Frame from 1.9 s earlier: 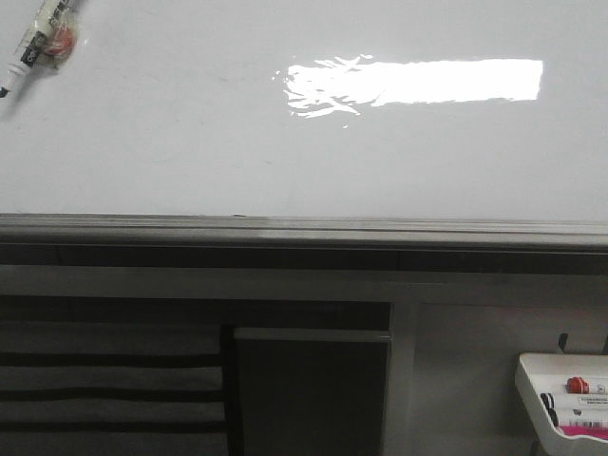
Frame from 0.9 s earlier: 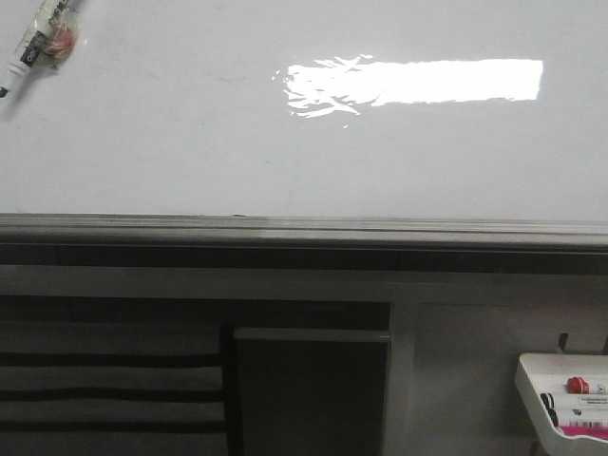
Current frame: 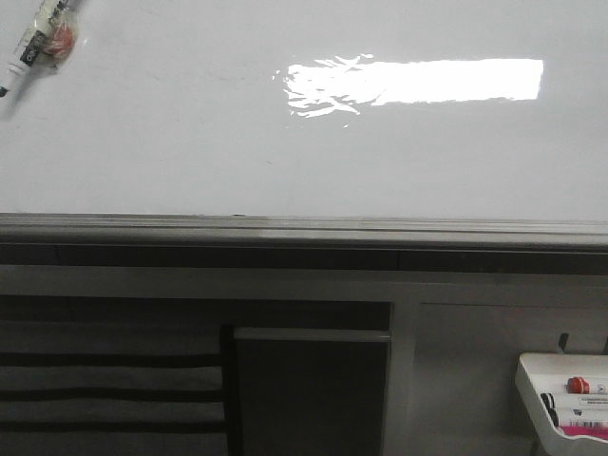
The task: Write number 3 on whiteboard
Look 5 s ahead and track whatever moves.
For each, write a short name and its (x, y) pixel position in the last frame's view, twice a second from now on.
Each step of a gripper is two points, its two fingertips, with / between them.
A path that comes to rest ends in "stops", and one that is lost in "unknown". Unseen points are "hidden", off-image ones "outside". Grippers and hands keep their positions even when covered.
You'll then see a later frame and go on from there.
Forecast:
black marker with taped red magnet: (44, 33) (44, 33) (44, 33) (44, 33) (44, 33) (44, 33) (34, 25) (47, 18) (107, 8) (116, 8) (116, 8)
left gripper: outside outside outside outside (18, 70)/(8, 23) (48, 78)/(43, 40) (34, 70)/(26, 36) (23, 70)/(9, 36) (63, 76)/(42, 32) (72, 74)/(51, 28) (71, 75)/(50, 28)
right gripper: outside outside outside outside outside outside outside outside outside (190, 0)/(221, 0) (188, 0)/(207, 0)

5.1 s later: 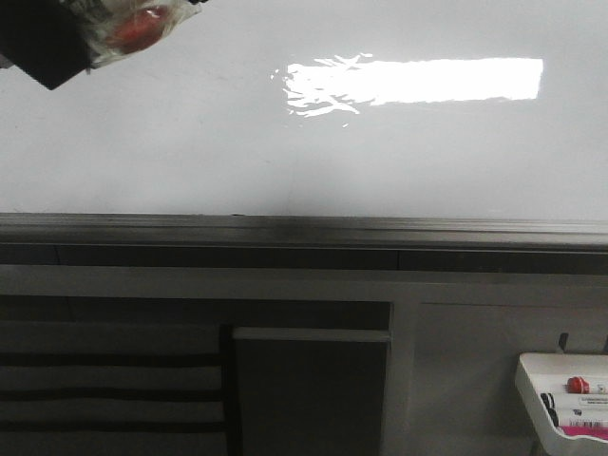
black marker with taped red magnet: (116, 8) (118, 8) (136, 20) (336, 6) (451, 2) (382, 2) (371, 37) (374, 81) (336, 125) (305, 96) (277, 48)
left gripper: (71, 75)/(50, 28) (74, 74)/(53, 28) (82, 72)/(61, 25) (53, 38)/(58, 5) outside outside outside outside outside outside outside
right gripper: (188, 0)/(204, 0) (188, 0)/(205, 0) (199, 10)/(223, 0) outside outside outside outside (392, 72)/(417, 72) (349, 120)/(377, 118) outside outside

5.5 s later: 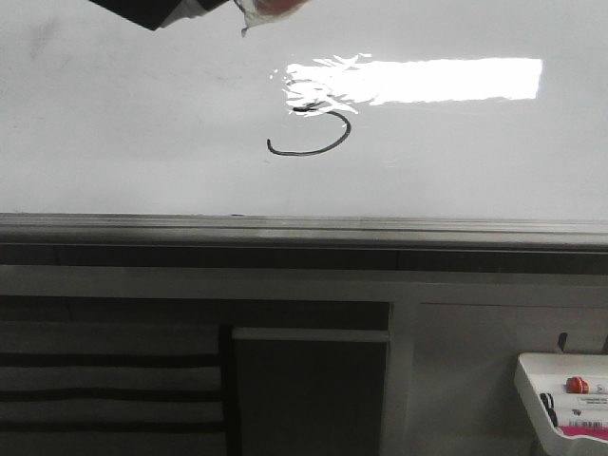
black marker with taped red magnet: (249, 0) (252, 0) (254, 0) (234, 0) (237, 0) hidden hidden hidden (32, 35) (26, 39) (25, 41)
left gripper: (166, 17)/(161, 0) (172, 33)/(165, 5) (178, 49)/(168, 10) (185, 52)/(176, 0) (201, 36)/(195, 0) (191, 18)/(184, 2) (133, 45)/(130, 15) (75, 71)/(76, 27) (35, 81)/(43, 32) (36, 81)/(41, 33) (65, 86)/(43, 28)

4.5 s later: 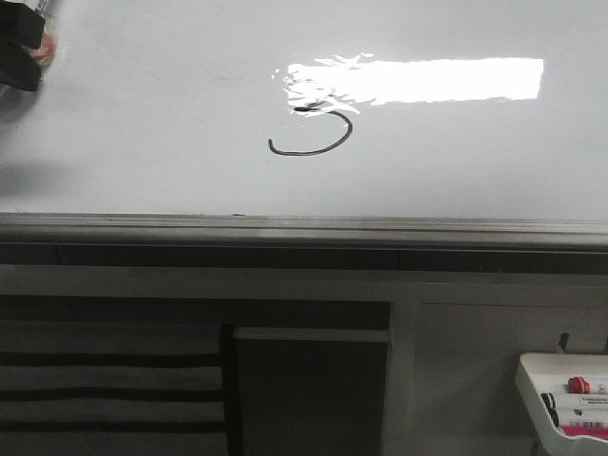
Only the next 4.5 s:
left gripper: (36, 81)/(41, 33) (65, 86)/(43, 28) outside outside outside outside outside outside outside outside

